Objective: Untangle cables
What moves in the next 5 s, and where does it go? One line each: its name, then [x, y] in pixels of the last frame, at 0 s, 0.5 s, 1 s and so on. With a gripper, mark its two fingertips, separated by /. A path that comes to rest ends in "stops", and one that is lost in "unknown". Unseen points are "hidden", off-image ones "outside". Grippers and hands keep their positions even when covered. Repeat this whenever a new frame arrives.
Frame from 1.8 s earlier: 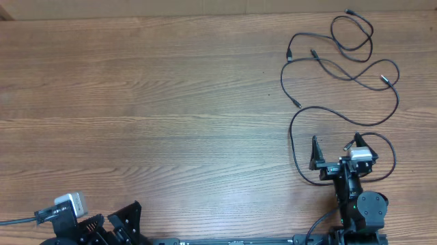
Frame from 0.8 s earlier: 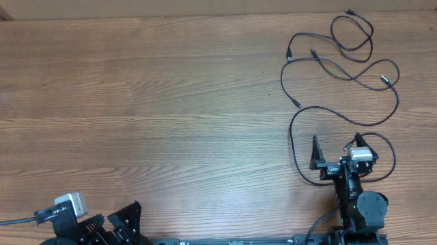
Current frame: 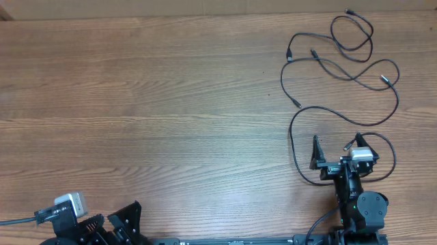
robot's left gripper: [104, 217]/[139, 204] [104, 217]/[139, 204] [104, 217]/[139, 204] [105, 210]/[140, 198] [119, 153]/[161, 162] [121, 146]/[162, 158] [113, 151]/[156, 160] [122, 140]/[162, 154] [119, 139]/[158, 149] [108, 133]/[149, 140] [112, 131]/[152, 139]

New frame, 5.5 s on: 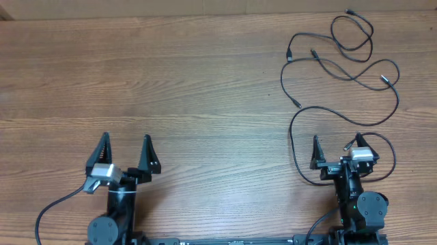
robot's left gripper: [108, 133]/[146, 134] [117, 144]/[153, 142] [112, 145]/[148, 142] stops

